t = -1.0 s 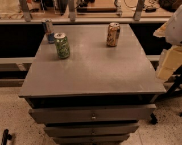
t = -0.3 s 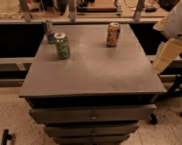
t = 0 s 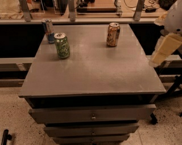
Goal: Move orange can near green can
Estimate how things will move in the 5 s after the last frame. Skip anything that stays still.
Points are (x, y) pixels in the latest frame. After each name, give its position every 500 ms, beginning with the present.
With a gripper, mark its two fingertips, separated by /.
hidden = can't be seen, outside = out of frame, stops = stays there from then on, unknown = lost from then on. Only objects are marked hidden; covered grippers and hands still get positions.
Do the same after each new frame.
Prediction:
robot gripper with yellow fingers: (152, 65)/(155, 23) (150, 42)/(156, 6) (150, 34)/(156, 1) (140, 34)/(148, 3) (125, 34)/(137, 10) (115, 35)/(129, 14) (108, 35)/(123, 17) (105, 35)/(119, 19) (104, 34)/(118, 21) (107, 31)/(115, 23) (109, 28)/(114, 24)

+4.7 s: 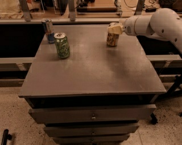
orange can: (113, 35) (114, 34) (110, 33) (103, 31) (92, 35) (84, 40) (81, 41) (81, 41) (80, 44) stops
robot gripper with yellow fingers: (108, 29)/(114, 24) (109, 28)/(114, 23) (105, 26)/(110, 22) (99, 25)/(104, 20) (87, 29)/(91, 24) (78, 35)/(82, 28) (75, 36)/(79, 28) (74, 37)/(81, 26) (73, 43)/(83, 22) (75, 45)/(87, 19) (88, 42)/(97, 16)

